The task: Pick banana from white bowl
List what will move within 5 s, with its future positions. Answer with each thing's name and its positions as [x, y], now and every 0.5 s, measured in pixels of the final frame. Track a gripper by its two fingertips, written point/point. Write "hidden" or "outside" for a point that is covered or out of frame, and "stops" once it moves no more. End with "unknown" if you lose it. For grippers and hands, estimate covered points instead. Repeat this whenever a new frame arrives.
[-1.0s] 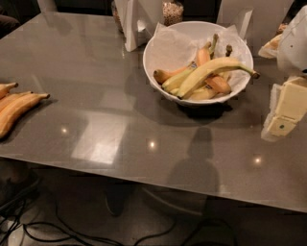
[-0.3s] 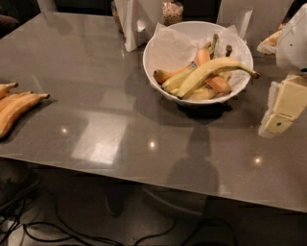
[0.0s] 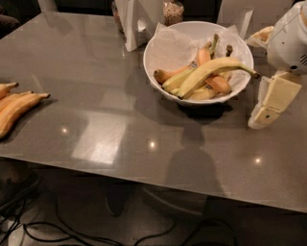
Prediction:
robot gripper: [252, 127]/[246, 42] [240, 111]/[231, 28] [234, 102]/[224, 23] [228, 98]/[218, 31] [223, 93]/[211, 40] [215, 88]/[205, 50] [212, 85]/[203, 51] [211, 82]/[205, 56] [210, 80]/[204, 59] [205, 81]/[201, 62] [206, 80]/[202, 61]

